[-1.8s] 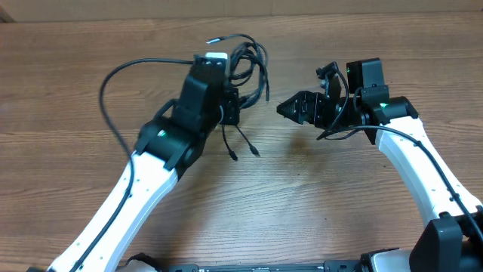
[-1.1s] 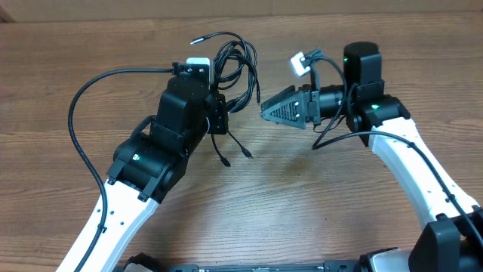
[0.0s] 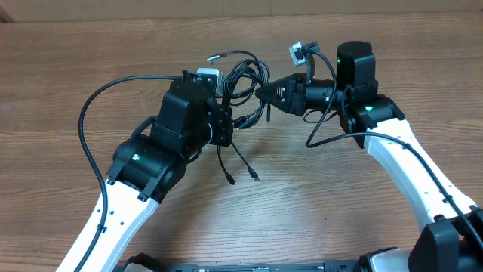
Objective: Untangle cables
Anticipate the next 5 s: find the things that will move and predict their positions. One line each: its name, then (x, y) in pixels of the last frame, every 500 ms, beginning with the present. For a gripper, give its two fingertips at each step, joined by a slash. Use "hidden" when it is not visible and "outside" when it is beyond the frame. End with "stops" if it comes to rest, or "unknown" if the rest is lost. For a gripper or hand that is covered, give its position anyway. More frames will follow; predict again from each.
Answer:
tangled black cable bundle: (242, 101) (240, 100) (237, 102) (235, 105) (235, 107) (239, 107) (247, 109) (253, 111) (253, 112) (268, 119) (272, 123)
robot's left gripper: (226, 109)/(226, 109) (224, 108)/(224, 108) (222, 110)/(223, 110) (213, 116)/(213, 116) (209, 114)/(209, 114) (205, 123)/(205, 123) (198, 137)/(199, 137) (170, 142)/(171, 142) (137, 155)/(137, 155) (110, 164)/(150, 144) (123, 149)/(164, 130)
robot's right gripper: (258, 93)/(261, 91) (259, 93)/(261, 92) (260, 93)/(260, 93) (260, 99)/(261, 99) (268, 96)/(268, 96) (277, 93)/(277, 93) (290, 92)/(290, 92) (307, 94)/(307, 94) stops

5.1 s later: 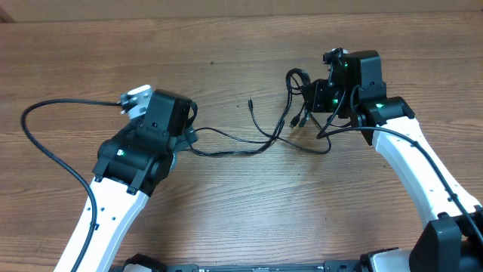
tangled black cable bundle: (272, 124) (261, 125) (250, 126) (239, 127) (239, 127) (239, 121) (245, 117) (251, 116) (254, 118) (255, 119) (258, 119)
robot's left gripper: (135, 140)/(176, 123) (154, 133)/(191, 113) (150, 117)/(178, 90) (171, 92)/(190, 80) (188, 80)/(215, 96) (198, 84)/(222, 106) (219, 71)/(238, 112) (220, 59)/(239, 105) (248, 66)/(261, 113) (249, 71)/(260, 112) (249, 73)/(259, 109)
robot's right gripper: (305, 91)/(305, 91) (270, 88)/(270, 88) (266, 82)/(266, 82) (267, 79)/(267, 79) (267, 79)/(267, 79) (270, 67)/(270, 67) (273, 58)/(273, 58) (278, 55)/(278, 55) (272, 61)/(272, 61) (283, 50)/(283, 50) (285, 48)/(285, 48)

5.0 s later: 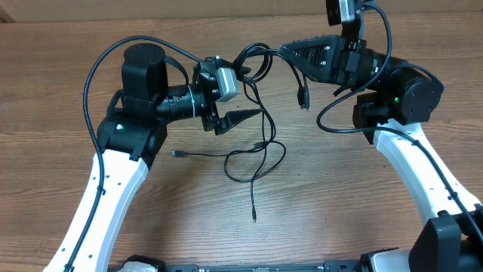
tangled black cable bundle: (258, 119) (258, 128) (252, 139) (242, 157) (240, 166) (242, 171) (242, 170) (240, 166) (238, 158) (236, 155) (236, 150)
robot's left gripper: (249, 73)/(259, 109) (254, 89)/(254, 90) (247, 94)/(247, 94) (228, 111)/(228, 111) (222, 119)/(222, 119) (228, 124)/(229, 124) (226, 117)/(226, 117) (228, 99)/(229, 99) (222, 89)/(222, 89) (216, 98)/(216, 99) (217, 97)/(217, 97)
robot's right gripper: (285, 48)/(285, 48) (285, 48)/(285, 48) (286, 44)/(284, 50) (283, 55)/(283, 64) (281, 66)/(283, 80) (259, 88)/(265, 99) (259, 99)/(262, 104) (253, 111)/(257, 114) (247, 120)/(250, 123) (264, 99)/(273, 110) (254, 105)/(262, 113)

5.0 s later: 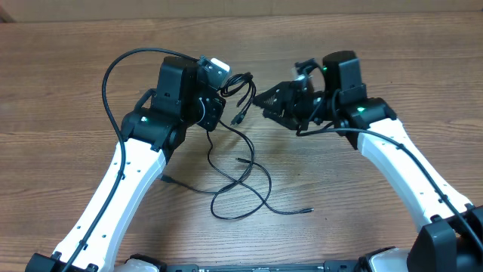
tangled black cable bundle: (236, 150) (242, 153) (249, 154) (256, 156) (257, 156) (258, 157) (256, 156) (253, 163) stops
robot's left gripper: (217, 97)/(217, 97) (233, 102)/(233, 102) (249, 105)/(249, 105) (256, 105)/(256, 105) (257, 110)/(257, 110) (259, 110)/(259, 110) (251, 103)/(251, 103) (239, 113)/(240, 113) (242, 114)/(242, 114) (230, 108)/(230, 108) (238, 111)/(238, 111)
robot's right gripper: (254, 105)/(262, 113) (250, 97)/(259, 113) (250, 88)/(258, 108) (249, 94)/(256, 107) (254, 105)/(261, 113) (259, 113)/(266, 118) (251, 123)/(259, 129) (245, 105)/(258, 106) (251, 104)/(264, 103) (248, 106)/(262, 105) (244, 107)/(258, 106)

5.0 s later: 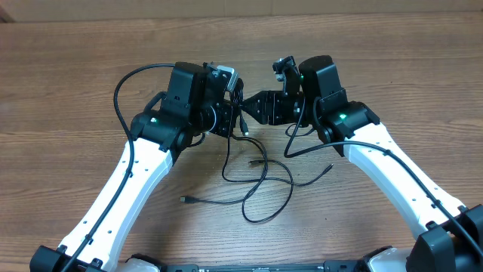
tangled black cable bundle: (253, 163) (254, 163) (255, 165) (257, 166) (260, 165) (263, 159) (264, 156) (264, 152) (260, 149) (255, 143) (249, 136)
robot's left gripper: (238, 111)/(238, 111) (243, 113)/(243, 113) (249, 115)/(250, 115) (261, 116)/(261, 116) (263, 120)/(263, 120) (246, 118)/(246, 118) (237, 115)/(238, 115) (215, 117)/(252, 114) (181, 108)/(213, 95) (189, 101)/(213, 85) (215, 83)/(227, 77)
robot's right gripper: (244, 107)/(258, 106) (244, 106)/(259, 103) (248, 103)/(263, 101) (250, 98)/(265, 96) (253, 95)/(254, 95) (265, 92)/(265, 92) (266, 89)/(267, 89) (269, 88)/(269, 88) (263, 94)/(263, 94) (248, 81)/(248, 81) (244, 79)/(244, 79)

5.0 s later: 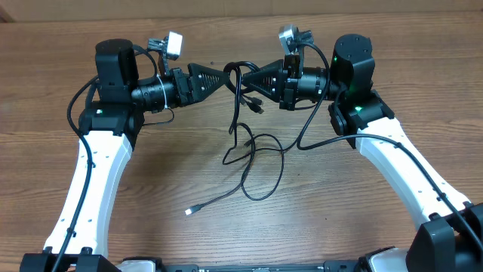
tangled black cable bundle: (249, 136) (250, 137) (250, 138) (251, 138) (251, 139) (249, 140) (248, 141) (244, 144) (240, 151) (237, 156) (237, 156)
robot's left gripper: (215, 83)/(227, 77) (215, 83)/(227, 77) (221, 91)/(232, 86) (233, 95)/(240, 91) (240, 98)/(245, 93) (241, 94)/(241, 94) (237, 90)/(238, 90) (227, 92)/(227, 92) (207, 111)/(207, 111) (212, 121)/(212, 121) (209, 120)/(209, 120)
robot's right gripper: (244, 79)/(244, 79) (243, 83)/(243, 83) (243, 83)/(243, 83) (243, 83)/(243, 83) (243, 81)/(243, 81) (241, 84)/(241, 84) (241, 84)/(241, 83) (240, 89)/(241, 79) (242, 103)/(249, 92) (235, 119)/(243, 104) (235, 122)/(241, 110)

